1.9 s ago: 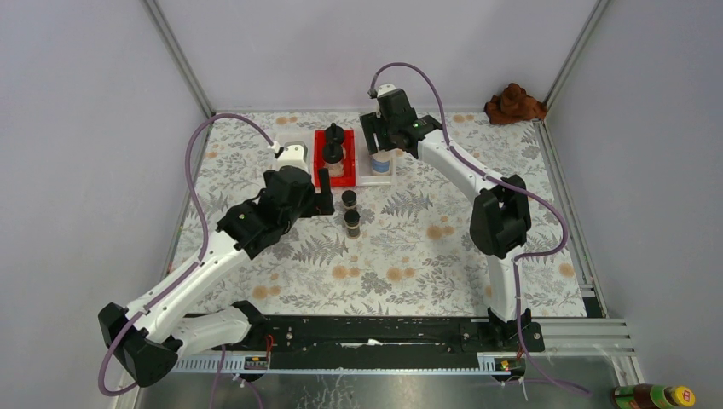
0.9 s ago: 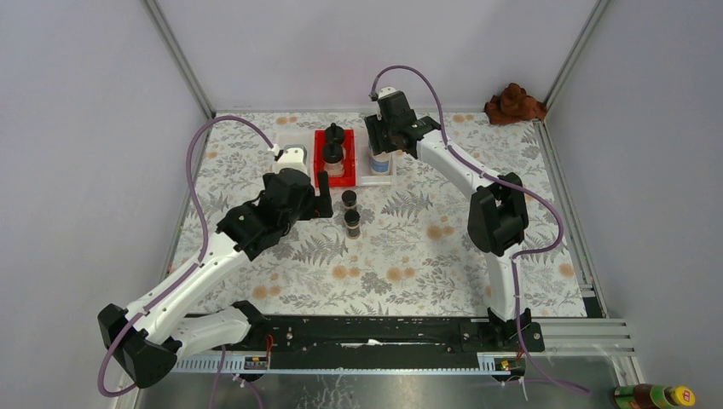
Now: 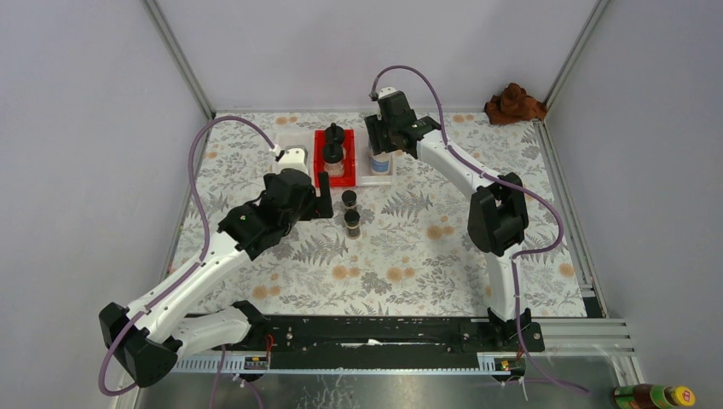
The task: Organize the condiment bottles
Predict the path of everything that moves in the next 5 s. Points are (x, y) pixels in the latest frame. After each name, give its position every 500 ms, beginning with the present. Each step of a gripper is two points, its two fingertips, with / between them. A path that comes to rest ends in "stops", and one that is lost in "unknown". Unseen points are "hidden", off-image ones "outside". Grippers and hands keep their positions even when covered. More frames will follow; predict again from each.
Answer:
left gripper: (290, 174)/(323, 172) (296, 174)/(328, 173) (301, 175)/(333, 173) (311, 176)/(343, 177) (328, 178)/(359, 180) (338, 176)/(368, 177) (341, 180)/(368, 180) (342, 189)/(363, 190) (343, 195)/(360, 197) (337, 186)/(354, 187) (303, 155)/(320, 157)
right gripper: (372, 153)/(392, 149) (372, 153)/(394, 149) (373, 154)/(396, 149) (380, 148)/(405, 143) (395, 140)/(419, 138) (399, 148)/(424, 146) (403, 150)/(428, 147) (406, 151)/(430, 149) (408, 152)/(432, 150) stops

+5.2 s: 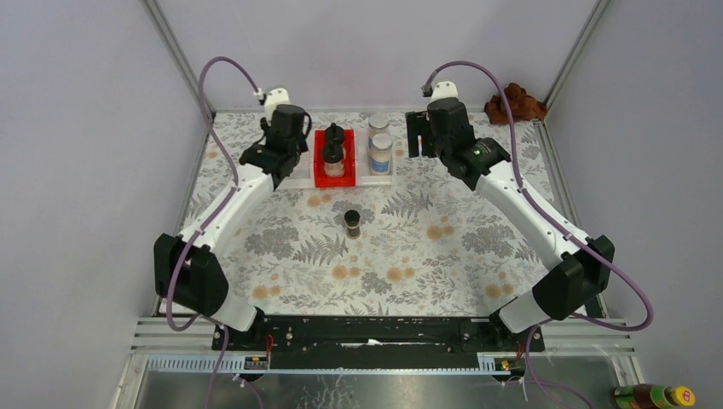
left gripper: (287, 142)/(304, 145) (280, 140)/(297, 141) (289, 134)/(306, 135) (287, 137)/(303, 138) (287, 139)/(303, 140) (287, 139)/(304, 140) (285, 139)/(306, 140) (281, 139)/(309, 139) (304, 149)/(332, 146) (316, 179)/(345, 177) (329, 204)/(357, 203)
right gripper: (413, 157)/(437, 155) (415, 166)/(438, 164) (414, 168)/(438, 166) (412, 169)/(436, 167) (411, 170)/(435, 167) (411, 170)/(435, 168) (410, 171)/(435, 168) (409, 172)/(434, 168) (415, 166)/(439, 164) (440, 154)/(463, 157) (462, 147)/(486, 154)

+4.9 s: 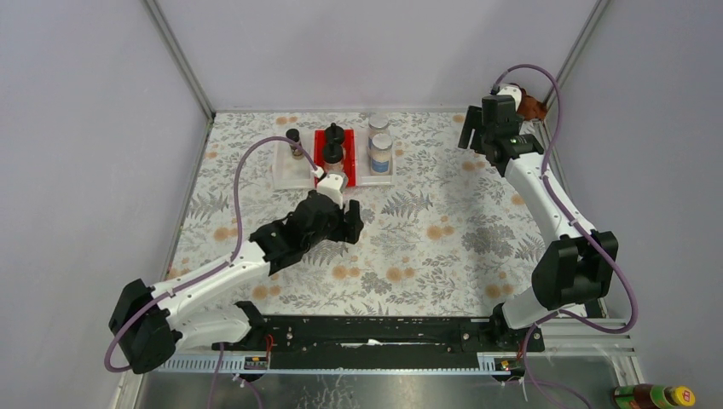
left gripper: (328, 203)/(356, 202) (336, 205)/(364, 207) (340, 204)/(368, 206) (343, 201)/(365, 204) (354, 195)/(373, 199) (368, 187)/(387, 193) (378, 182)/(395, 191) (378, 181)/(393, 191) (380, 181)/(394, 191) (388, 183)/(401, 193) (393, 184)/(406, 194)

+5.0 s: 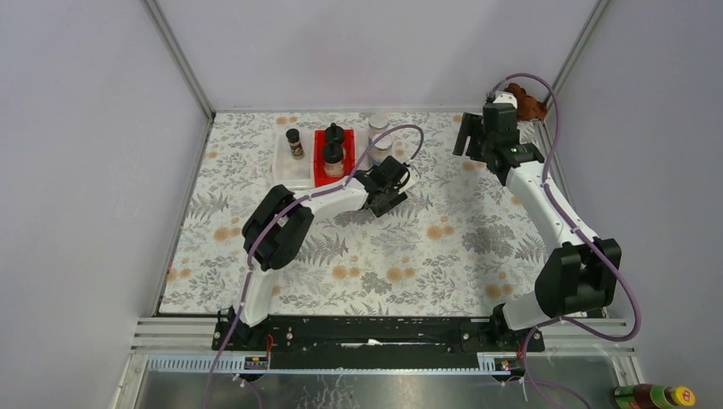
small black-capped spice bottle: hidden hidden hidden hidden hidden hidden (352, 285) (317, 294) (297, 299) stops
left gripper: (393, 184)/(406, 194) (393, 182)/(406, 192) (394, 180)/(407, 190) (393, 180)/(406, 190) (392, 177)/(404, 186) (388, 170)/(401, 178) (383, 167)/(395, 175) (361, 176)/(375, 182) (340, 185)/(360, 189) (313, 164)/(333, 162) (299, 150)/(319, 145)
right gripper: (458, 154)/(481, 160) (457, 155)/(481, 162) (456, 156)/(480, 163) (456, 156)/(480, 163) (456, 156)/(480, 163) (456, 157)/(480, 164) (457, 157)/(481, 164) (458, 164)/(482, 170) (436, 181)/(460, 183) (399, 216)/(422, 211) (357, 256)/(377, 244)

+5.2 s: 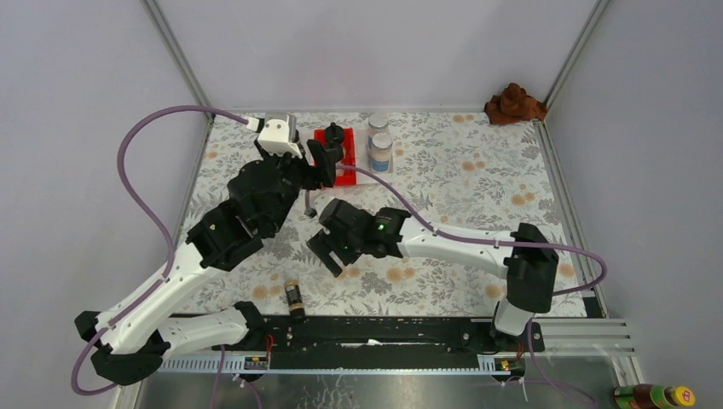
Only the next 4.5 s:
small black-capped spice bottle: (294, 299) (294, 299) (294, 299) (294, 299) (294, 300) (298, 300) (302, 292) (319, 250) (330, 227) (345, 219)
left gripper: (297, 147)/(317, 141) (314, 137)/(338, 145) (318, 138)/(341, 147) (322, 139)/(345, 147) (324, 140)/(347, 148) (323, 141)/(346, 150) (323, 143)/(346, 152) (323, 145)/(345, 153) (306, 149)/(326, 160) (301, 160)/(317, 162)
right gripper: (337, 275)/(355, 260) (292, 290)/(312, 301) (271, 295)/(292, 309) (278, 307)/(299, 299) (282, 306)/(302, 297) (288, 302)/(305, 295) (293, 294)/(310, 286) (311, 250)/(329, 246) (322, 225)/(340, 222) (337, 221)/(354, 214)

